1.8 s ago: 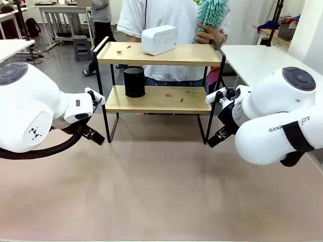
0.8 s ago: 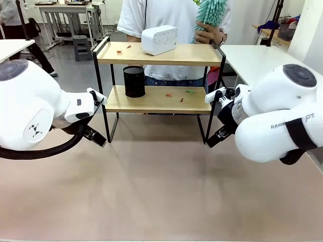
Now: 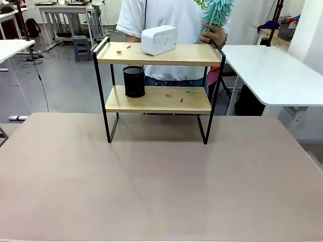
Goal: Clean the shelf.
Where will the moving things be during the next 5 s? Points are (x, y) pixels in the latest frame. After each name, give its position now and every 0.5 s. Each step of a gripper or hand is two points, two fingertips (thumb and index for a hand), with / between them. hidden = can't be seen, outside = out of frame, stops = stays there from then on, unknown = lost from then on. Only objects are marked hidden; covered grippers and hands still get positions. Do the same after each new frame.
teal duster: (216, 13) (230, 20) (251, 49) (251, 53) (251, 57) (251, 58) (251, 58) (251, 60) (250, 62) (269, 55) (288, 91)
hand on the right: (207, 22)/(202, 24) (218, 32)/(214, 35) (234, 52)/(227, 60) (237, 51)/(229, 61) (240, 49)/(230, 63) (241, 48)/(231, 63) (240, 48)/(230, 63) (242, 49)/(232, 64) (244, 51)/(235, 66) outside outside
robot's right gripper: outside outside outside outside (285, 60)/(283, 28) (277, 75)/(273, 46) (267, 70)/(265, 57) (262, 66)/(262, 64) (263, 67)/(262, 63) (271, 63)/(270, 59) outside

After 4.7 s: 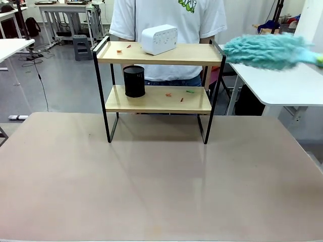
teal duster: (277, 52) (292, 103) (291, 102) (291, 101) (291, 101) (292, 80) (265, 11) (233, 33) (219, 26) (198, 29) (179, 38)
hand on the right: outside outside outside (167, 16)/(183, 10) (178, 2)/(175, 0) (175, 0)/(175, 0) (171, 2)/(173, 0) outside outside (200, 3)/(201, 0) (195, 3)/(196, 0)
robot's right gripper: (304, 63)/(303, 58) outside outside outside outside outside (315, 33)/(313, 30) (262, 52)/(260, 51) (255, 44)/(252, 43) (213, 42)/(210, 41) (197, 50)/(194, 49)

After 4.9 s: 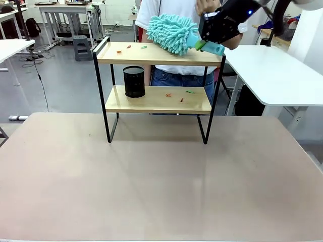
teal duster: (182, 37) (170, 42) (162, 46) (178, 49) (223, 40) (280, 23) (295, 90) (294, 79) (293, 72) (293, 72) (287, 76)
black pen holder: (134, 82) (134, 82) (134, 82) (134, 82) (134, 82) (134, 82) (134, 82) (134, 82) (134, 82) (144, 62) (165, 22)
orange scrap: (119, 52) (119, 52) (117, 57) (130, 117) (140, 155) stops
red scrap: (129, 47) (129, 47) hidden (112, 157) stops
green scrap: (144, 47) (138, 48) hidden (139, 154) stops
hand on the right: (196, 3)/(198, 0) (188, 2)/(190, 0) (184, 2)/(186, 0) (185, 3)/(187, 0) (186, 4)/(189, 0) (188, 5)/(190, 0) (184, 8)/(187, 1) (165, 17)/(171, 4) (148, 41)/(154, 33) (150, 50)/(151, 57) (171, 16)/(168, 20)
robot's right gripper: (199, 49)/(196, 48) (188, 56)/(185, 55) (188, 59)/(185, 58) (219, 62)/(219, 60) (253, 52)/(254, 49) outside outside outside stops

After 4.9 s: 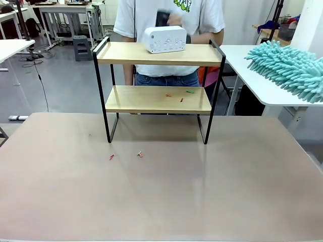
teal duster: (293, 72) (266, 91) (240, 109) (223, 116) (212, 102) (203, 91) (203, 90) (200, 98) (193, 112) (187, 126) (213, 121)
black pen holder: (165, 23) (168, 16) (172, 9) (177, 5) (188, 4) (196, 5) stops
orange scrap: (169, 95) hidden hidden hidden (169, 95) (169, 95) (169, 95) (162, 110) (150, 134) (139, 159) (134, 169)
red scrap: (182, 100) hidden hidden hidden hidden (182, 100) (182, 100) (177, 112) (170, 133) (163, 154) (160, 162)
green scrap: (190, 92) hidden hidden hidden hidden hidden hidden hidden hidden (148, 157) (148, 157)
hand on the right: (171, 17)/(168, 22) (174, 10)/(169, 15) (178, 4)/(171, 8) (183, 1)/(174, 4) (195, 0)/(186, 4) (202, 0)/(193, 5) (203, 0)/(194, 5) (202, 0)/(193, 4) stops
robot's right gripper: outside outside (320, 146)/(320, 144) (259, 137)/(257, 135) (234, 125)/(232, 123) (218, 108)/(216, 106) (213, 107)/(211, 106) (214, 114)/(211, 113) (204, 120)/(202, 119) (205, 141)/(203, 139) (231, 136)/(230, 133)

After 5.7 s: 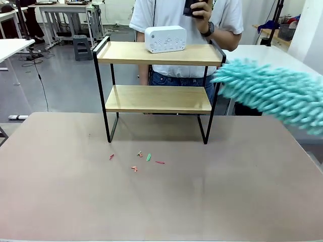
teal duster: (280, 97) (308, 78) (304, 78) (304, 78) (304, 75) (299, 66) (267, 92) (239, 118) (221, 133) (212, 128) (209, 121)
black pen holder: (194, 5) (190, 7) (188, 8) (165, 40) (139, 76) (134, 82) stops
hand on the right: (200, 0)/(191, 4) (198, 0)/(194, 2) (196, 0)/(191, 3) (171, 32)/(168, 36) (144, 66)/(142, 70) (142, 68)/(137, 77) outside outside (203, 105)/(206, 114) outside outside
robot's left gripper: outside outside outside outside outside outside (72, 55)/(86, 78) (78, 58)/(91, 80) (126, 76)/(131, 91) (143, 107)/(154, 117) (142, 114)/(155, 122)
robot's right gripper: outside outside outside outside outside outside outside outside (316, 144)/(320, 141) (296, 136)/(299, 133) (289, 128)/(292, 125)

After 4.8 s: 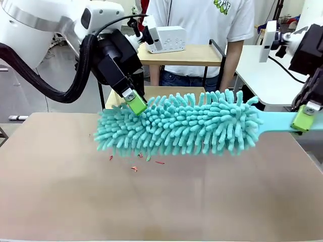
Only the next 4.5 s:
teal duster: (209, 123) (207, 119) (206, 116) (206, 116) (205, 118) (192, 102) (177, 81) (129, 47) (45, 51) (34, 83)
robot's left gripper: (142, 111)/(155, 120) (137, 116)/(154, 125) (140, 126)/(151, 130) (147, 130)/(150, 131) (146, 131)/(149, 132) (143, 132)/(146, 133) (131, 117)/(134, 118) (109, 81)/(112, 83) (13, 55)/(15, 59) (34, 92)/(33, 97)
robot's right gripper: (293, 132)/(296, 129) (284, 125)/(287, 122) (285, 124)/(287, 121) (285, 124)/(288, 121) (281, 127)/(303, 102) (278, 94)/(293, 69) (297, 132)/(303, 109) stops

